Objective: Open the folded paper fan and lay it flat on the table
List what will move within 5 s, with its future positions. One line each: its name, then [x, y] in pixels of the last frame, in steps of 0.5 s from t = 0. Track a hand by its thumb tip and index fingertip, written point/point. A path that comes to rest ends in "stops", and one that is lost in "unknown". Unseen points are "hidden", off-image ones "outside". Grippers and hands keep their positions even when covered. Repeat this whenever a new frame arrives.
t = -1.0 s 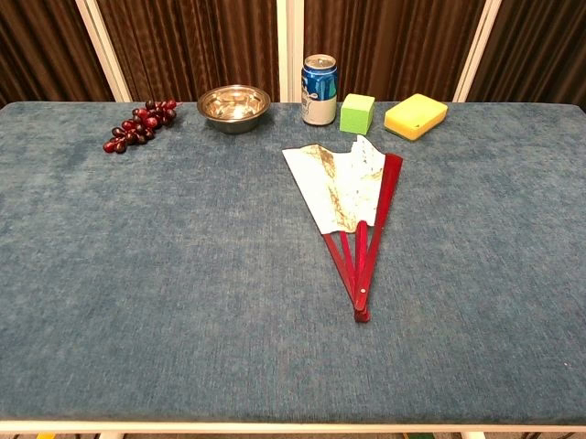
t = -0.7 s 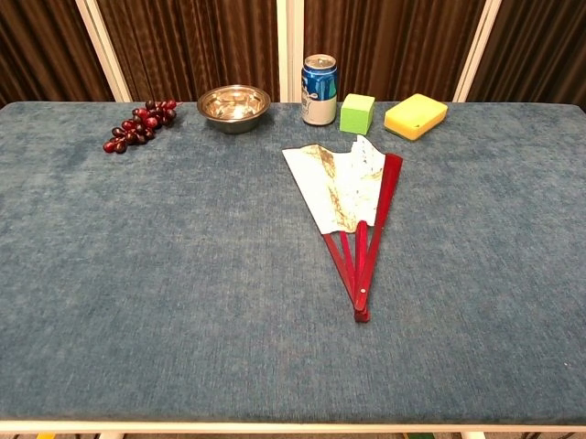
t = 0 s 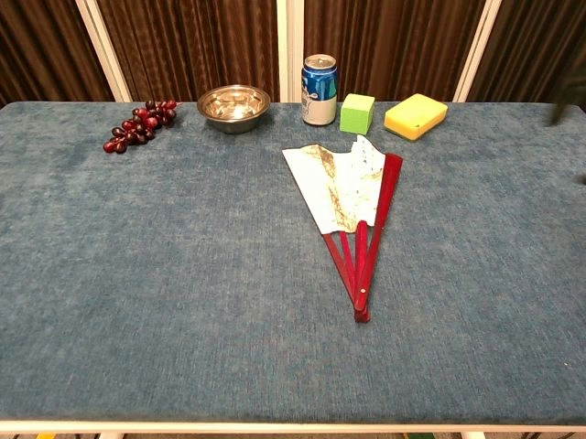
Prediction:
paper fan with red ribs: [348, 207] [348, 207] [345, 206] [336, 193] [329, 147] [298, 47] [238, 25] [216, 38] [215, 37] [235, 48] [245, 51]
left robot hand: outside outside outside outside outside [73, 114]/[70, 44] [184, 111]/[173, 65] [224, 91]/[201, 48] [233, 85]/[198, 45] [217, 84]/[178, 54] [176, 101]/[150, 67]
right robot hand: [582, 180]/[552, 123] [417, 204]/[400, 170] [381, 228]/[364, 200] [371, 200]/[359, 192] [361, 136]/[347, 127] [333, 29]/[318, 16] [277, 4]/[271, 0] [245, 15]/[249, 0] [238, 18]/[246, 0] [245, 15]/[260, 0] [287, 6]/[298, 0]

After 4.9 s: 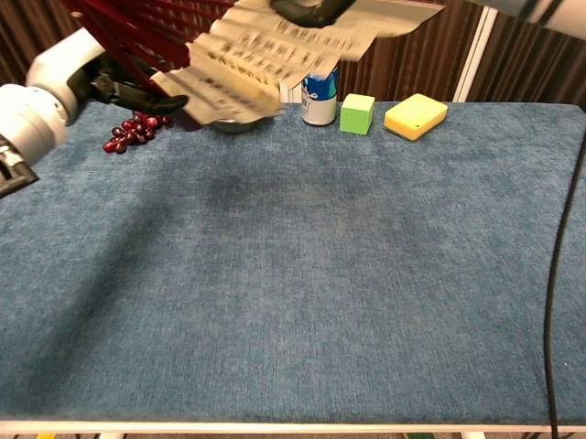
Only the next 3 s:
paper fan with red ribs: [238, 50] [275, 53] [302, 76] [304, 144] [286, 183] [285, 201] [291, 210]
left robot hand: [187, 100]/[156, 70] [135, 108]/[129, 55] [106, 123]/[116, 55] [119, 166]/[129, 75] [111, 184]/[125, 74] [53, 179]/[73, 66] outside
right robot hand: [272, 4]/[286, 0] [345, 15]/[346, 0] [395, 53]/[384, 33] [418, 149]/[374, 77] [469, 206]/[403, 102] outside outside

